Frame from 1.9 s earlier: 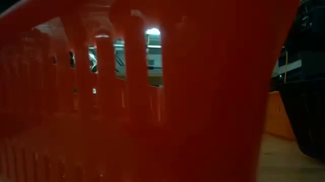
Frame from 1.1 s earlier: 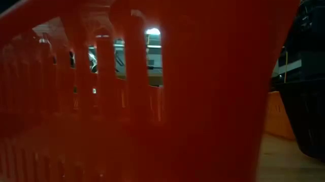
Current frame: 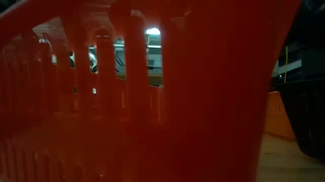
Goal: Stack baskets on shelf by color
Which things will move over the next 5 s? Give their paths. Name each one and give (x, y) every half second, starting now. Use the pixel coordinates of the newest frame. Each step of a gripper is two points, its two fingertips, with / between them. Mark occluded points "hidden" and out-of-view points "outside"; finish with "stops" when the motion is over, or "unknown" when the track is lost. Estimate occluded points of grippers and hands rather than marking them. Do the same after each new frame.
orange plastic basket: (283, 115) (283, 115) (283, 115) (283, 115) (283, 115) (286, 115) (295, 114) (294, 114) stops

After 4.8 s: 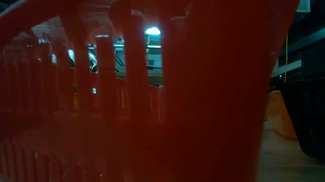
orange plastic basket: (291, 114) (291, 114) (291, 114) (291, 114) (291, 114) (291, 114) (291, 114) (291, 114) (287, 114) (282, 114) (237, 112)
right gripper: outside outside outside outside outside outside outside outside outside (285, 110)/(300, 107) (280, 105)/(293, 103)

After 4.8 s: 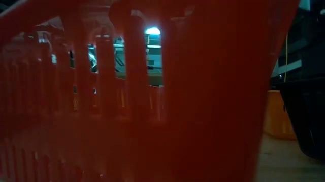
orange plastic basket: (281, 114) (170, 110) (132, 107) (124, 106) stops
red plastic basket: hidden (279, 113) (277, 113) (276, 113) (276, 113) (276, 113) (276, 113) (287, 83) hidden (167, 31) (162, 50)
right gripper: (285, 110)/(300, 107) (272, 98)/(283, 98) outside (272, 91)/(287, 91) (267, 89)/(281, 86) (270, 95)/(283, 93) (280, 99)/(289, 99) (286, 64)/(293, 62) outside outside outside

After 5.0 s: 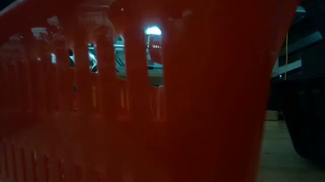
red plastic basket: (162, 50) (166, 60) (165, 62) stops

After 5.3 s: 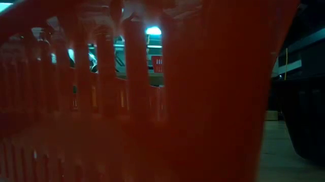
orange plastic basket: hidden hidden (122, 63) (125, 64) (128, 64) stops
red plastic basket: (75, 103) (75, 103) (75, 103) (75, 103) (75, 103) (75, 103) (75, 103) (75, 103) (75, 103) (112, 60) hidden
left gripper: outside outside (123, 60)/(126, 59) outside outside outside (72, 72)/(89, 67) (72, 89)/(87, 86) (74, 100)/(82, 99) outside outside

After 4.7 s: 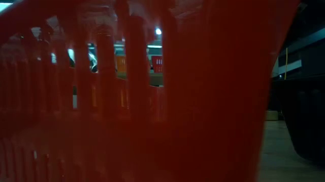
red plastic basket: (164, 64) (164, 64) (164, 64) (164, 64) (164, 64) (163, 64) (162, 65) (161, 65) (159, 65) stops
red plastic basket: (136, 31) hidden hidden hidden hidden hidden (160, 51) (159, 53) (158, 57) (157, 60) (156, 61)
left gripper: outside outside outside outside outside outside (162, 47)/(167, 46) (162, 49)/(167, 47) (162, 51)/(169, 49) (162, 53)/(170, 51) (165, 50)/(174, 48)

